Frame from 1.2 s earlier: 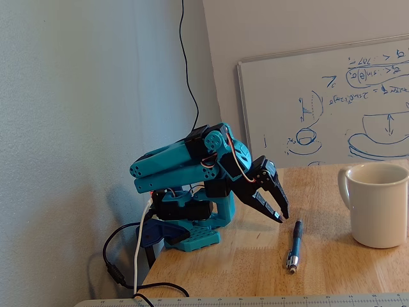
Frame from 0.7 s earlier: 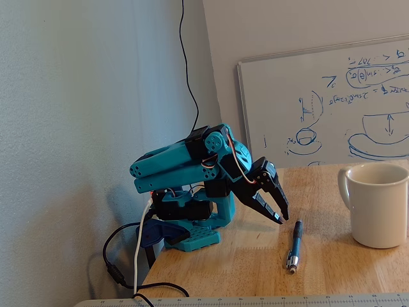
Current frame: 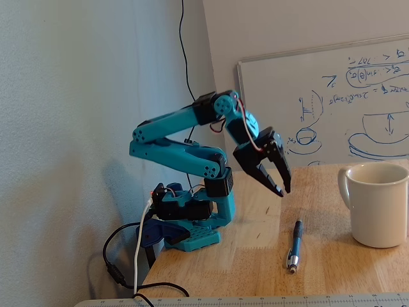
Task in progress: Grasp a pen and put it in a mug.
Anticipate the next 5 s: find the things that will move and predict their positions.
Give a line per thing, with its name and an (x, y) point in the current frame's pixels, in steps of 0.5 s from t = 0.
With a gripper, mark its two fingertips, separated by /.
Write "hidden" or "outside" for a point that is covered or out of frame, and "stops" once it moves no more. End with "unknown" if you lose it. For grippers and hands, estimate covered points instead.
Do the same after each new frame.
blue and silver pen: (296, 244) (296, 244) (296, 244) (296, 244) (296, 244) (296, 244) (294, 244) (298, 241) (311, 237) (312, 224) (321, 185)
black robot gripper: (282, 196)/(288, 193) (282, 179)/(298, 176) (274, 191)/(301, 192) (279, 204)/(308, 207) (288, 219)/(317, 223) (287, 229)/(315, 236) (285, 234)/(305, 239) (291, 233)/(304, 236) (305, 229)/(316, 230) (306, 218)/(318, 218) (318, 179)/(328, 177)

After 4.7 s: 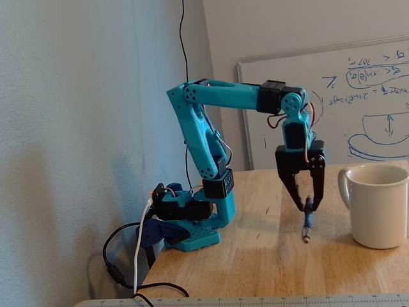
blue and silver pen: (308, 217) (330, 164) (353, 111) (373, 94) (386, 98) (387, 138) (384, 184) (383, 191) stops
black robot gripper: (302, 211)/(314, 211) (328, 157)/(337, 154) (355, 104)/(360, 97) (375, 86)/(378, 83) (389, 90)/(390, 90) (389, 122)/(390, 122) (385, 144)/(386, 145) (369, 138)/(376, 133) (332, 145)/(334, 139) (310, 181)/(313, 177) (288, 218)/(291, 214)

